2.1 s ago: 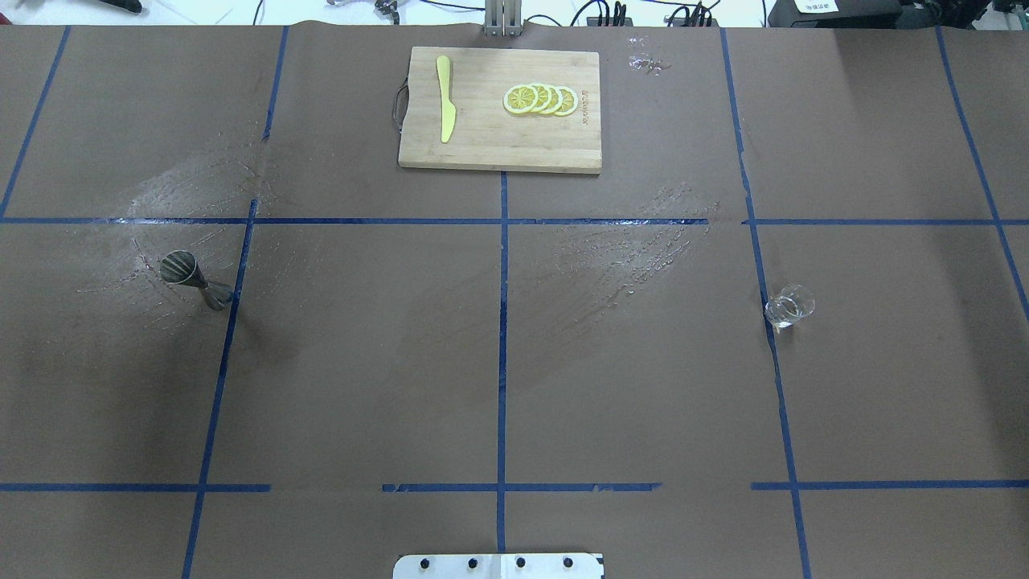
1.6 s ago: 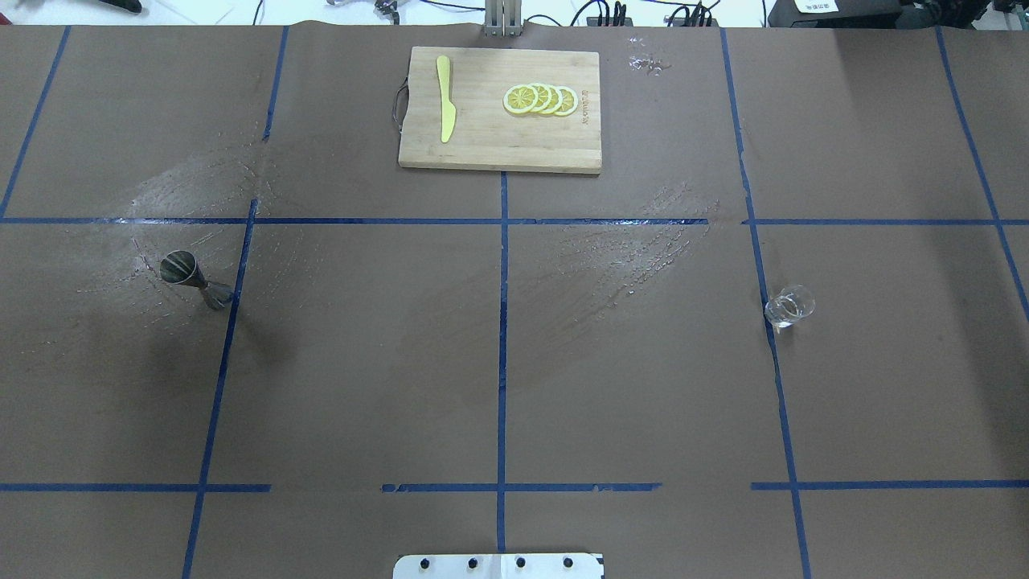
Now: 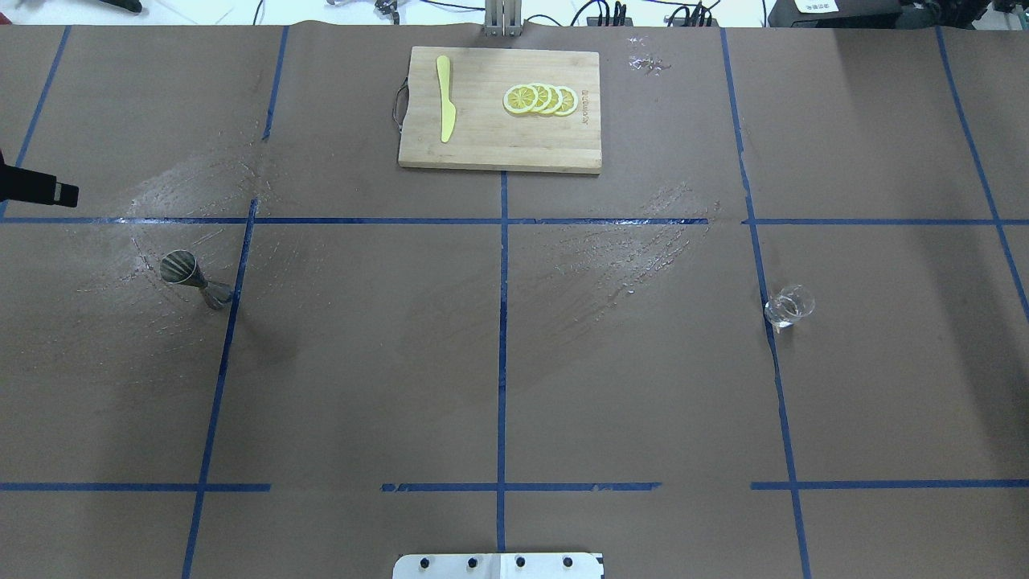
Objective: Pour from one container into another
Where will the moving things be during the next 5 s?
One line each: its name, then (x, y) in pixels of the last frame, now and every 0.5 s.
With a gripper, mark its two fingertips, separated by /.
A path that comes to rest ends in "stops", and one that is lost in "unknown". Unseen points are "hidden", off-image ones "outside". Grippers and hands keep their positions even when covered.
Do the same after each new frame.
robot's left gripper: (4, 187)/(74, 197) (60, 261)/(135, 261) (146, 346)/(219, 338) (156, 368)/(227, 358) (153, 340)/(221, 329) (168, 333)/(233, 322) (163, 311)/(228, 299) (160, 290)/(222, 278) (180, 286)/(234, 275) (181, 277)/(226, 268) (183, 274)/(220, 265)
robot's right gripper: outside outside outside (1026, 191)/outside (978, 198)/outside (955, 216)/(1027, 224) (934, 223)/(1006, 230) (920, 227)/(992, 233) (918, 229)/(991, 235) stops

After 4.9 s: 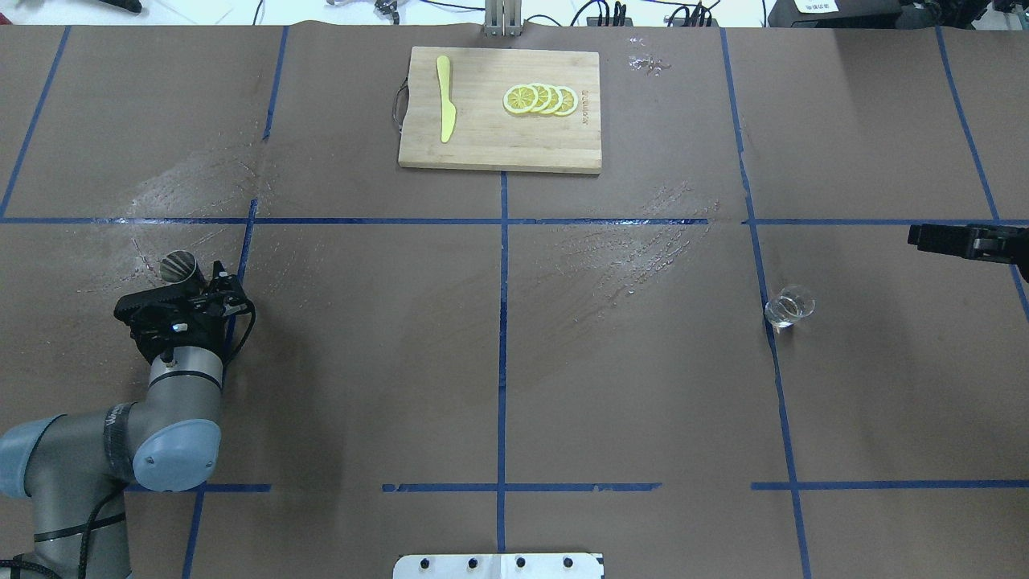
steel jigger: (196, 280) (193, 278) (202, 246) (218, 215) (247, 213) (257, 214) (278, 215) (294, 216) stops
robot's left gripper: (182, 274)/(221, 265) (196, 269)/(210, 266) (201, 231)/(216, 229) (237, 197)/(252, 196) (267, 204)/(282, 205) (283, 207)/(298, 208) (311, 203)/(325, 205) stops
robot's right gripper: (913, 233)/(985, 239) (914, 234)/(986, 239) (913, 234)/(985, 239) (905, 231)/(979, 233) (863, 265)/(936, 263) (823, 304)/(891, 302) (792, 308)/(857, 306) (769, 310)/(831, 308) (761, 315)/(820, 312) stops

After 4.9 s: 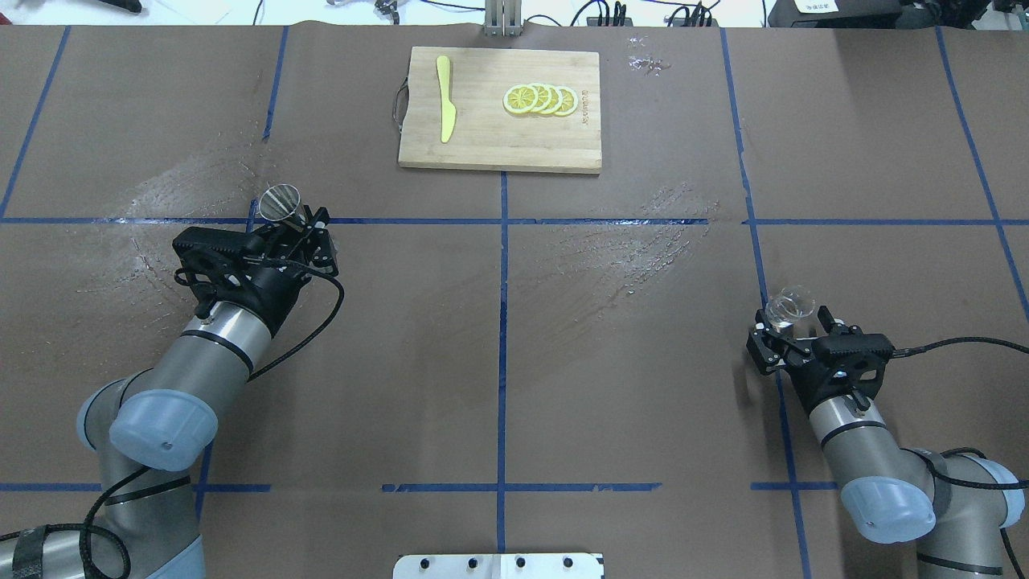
steel jigger: (294, 220) (295, 221) (296, 222) (297, 220) (297, 219) (325, 232) (381, 260) (438, 287) (486, 302) (518, 285) (532, 264)
small clear glass cup: (789, 307) (789, 307) (789, 307) (788, 306) (778, 300) (763, 288) (743, 268) (722, 247) (701, 227) (676, 216) (658, 219)
robot's left gripper: (312, 210)/(326, 211) (313, 211)/(326, 212) (313, 211)/(327, 212) (315, 210)/(329, 211) (316, 209)/(330, 210) (319, 208)/(332, 210) (382, 246)/(395, 249) (457, 285)/(470, 291) (498, 293)/(510, 302) (525, 273)/(537, 281) (538, 249)/(549, 258)
robot's right gripper: (760, 311)/(817, 308) (760, 304)/(813, 301) (759, 298)/(811, 295) (755, 296)/(804, 293) (754, 289)/(786, 287) (742, 272)/(774, 270) (728, 248)/(762, 240) (698, 239)/(732, 224) (674, 230)/(707, 209) (648, 222)/(680, 198) (628, 225)/(660, 201)

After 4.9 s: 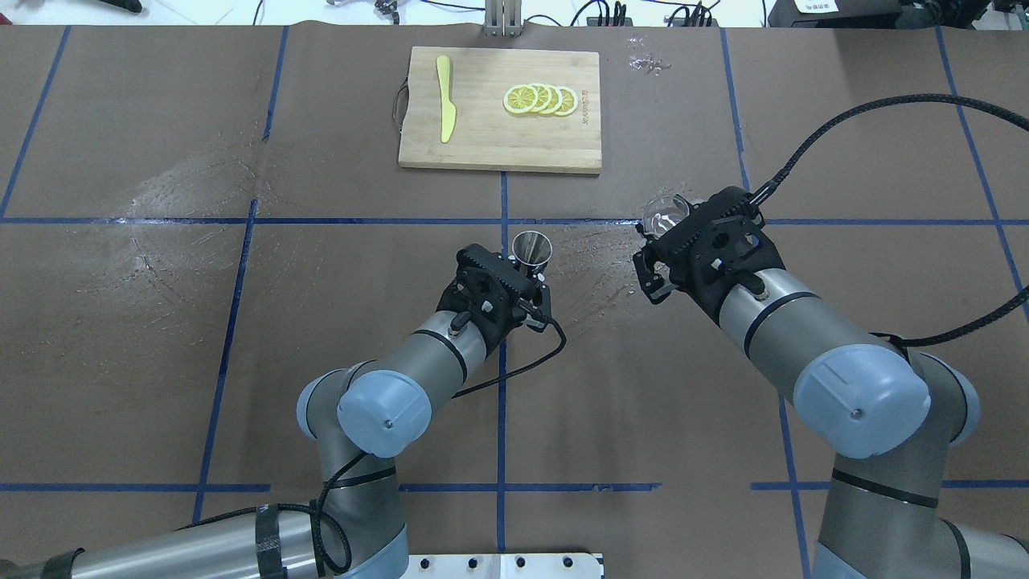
steel jigger: (531, 265) (540, 256) (545, 254) (546, 255) (548, 256) (549, 255) hidden hidden hidden hidden hidden
small clear glass cup: (662, 219) (626, 221) (599, 224) (588, 220) (585, 214) (585, 208) (584, 201) (582, 193) (580, 188) (579, 182) (579, 177)
robot's left gripper: (536, 251)/(547, 259) (546, 245)/(557, 253) (549, 246)/(561, 254) (553, 246)/(565, 254) (556, 245)/(568, 253) (557, 245)/(569, 253) stops
robot's right gripper: (633, 225)/(665, 201) (599, 229)/(630, 203) (590, 231)/(619, 204) (580, 219)/(608, 190) (586, 203)/(611, 172) (584, 200)/(607, 167) (578, 195)/(599, 161) (573, 196)/(591, 160) (574, 191)/(589, 155) (575, 183)/(588, 146) (578, 179)/(590, 142)

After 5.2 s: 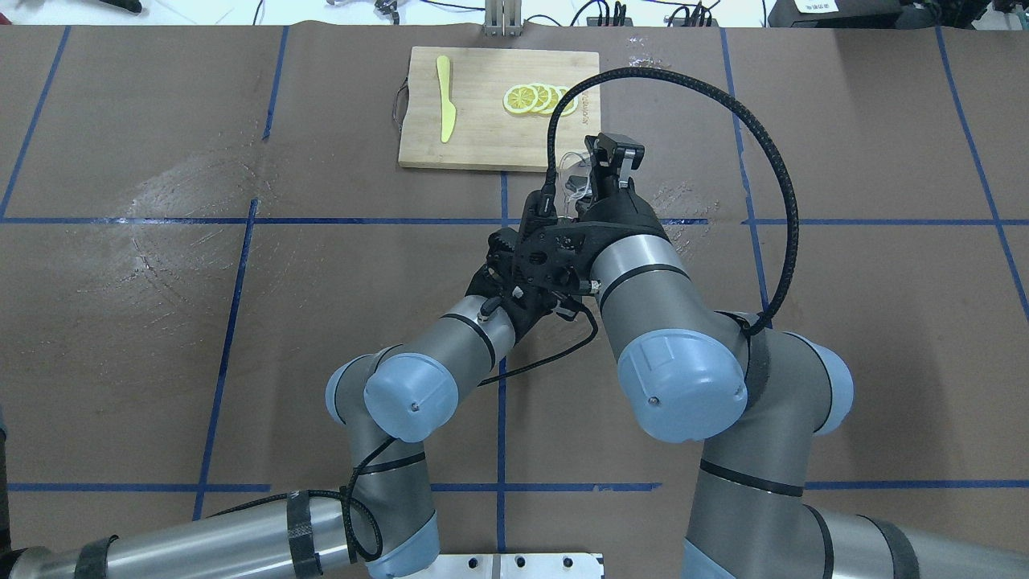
steel jigger: hidden hidden hidden hidden hidden hidden (535, 210) (488, 194) (396, 171) (294, 163) (179, 200)
small clear glass cup: (579, 175) (578, 170) (572, 166) (576, 165) (589, 162) (608, 159) (627, 163) (653, 167) (708, 192) (755, 212) (778, 218)
robot's left gripper: (565, 242)/(576, 251) (564, 243)/(575, 251) (565, 242)/(577, 251) (567, 241)/(578, 250) (568, 237)/(580, 246) (563, 223)/(575, 232) (548, 201)/(560, 210) (499, 185)/(511, 193) (429, 158)/(441, 165) (311, 154)/(324, 159) (193, 195)/(207, 197)
robot's right gripper: (580, 177)/(591, 139) (584, 170)/(593, 133) (576, 168)/(587, 130) (574, 168)/(590, 131) (580, 162)/(601, 127) (597, 165)/(624, 132) (611, 165)/(646, 139) (636, 168)/(676, 154) (693, 203)/(732, 197) (744, 207)/(782, 206) (760, 211)/(798, 212)

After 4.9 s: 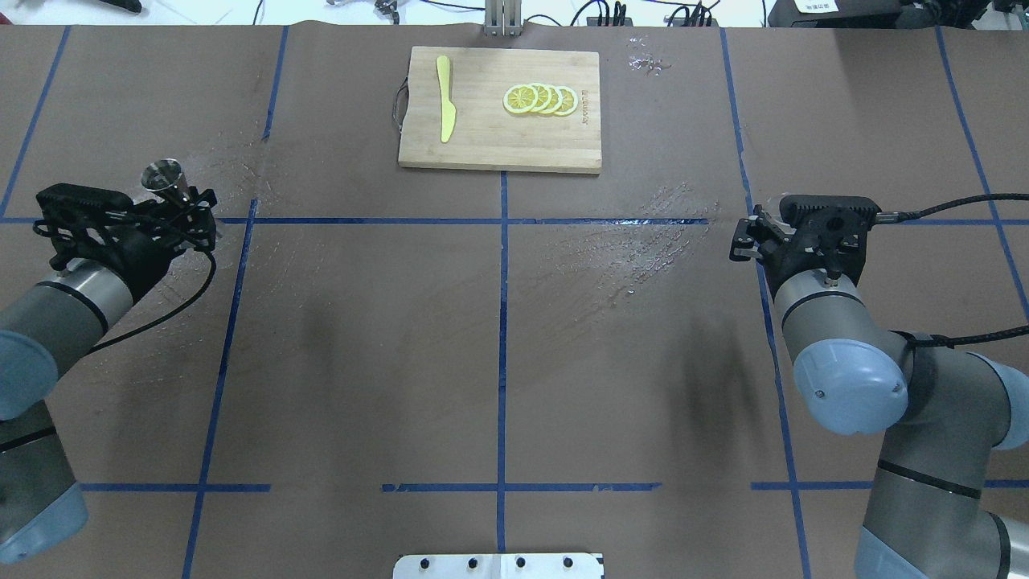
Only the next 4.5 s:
steel jigger: (182, 195) (166, 233) (172, 266) (168, 279) (172, 282) (175, 284) (182, 291) (186, 294) stops
small clear glass cup: (775, 216) (801, 232) (825, 243) (825, 243) (825, 246) (822, 252) (821, 256) stops
robot's left gripper: (206, 192)/(219, 194) (184, 231)/(197, 231) (184, 258)/(198, 257) (175, 268)/(189, 266) (181, 270)/(195, 269) (186, 274)/(200, 272) (185, 276)/(205, 275) (184, 277)/(208, 275) (172, 281)/(218, 277) (180, 301)/(241, 300)
robot's right gripper: (758, 210)/(796, 211) (778, 227)/(813, 228) (795, 235)/(829, 236) (797, 234)/(831, 236) (797, 238)/(831, 239) (796, 243)/(829, 244) stops

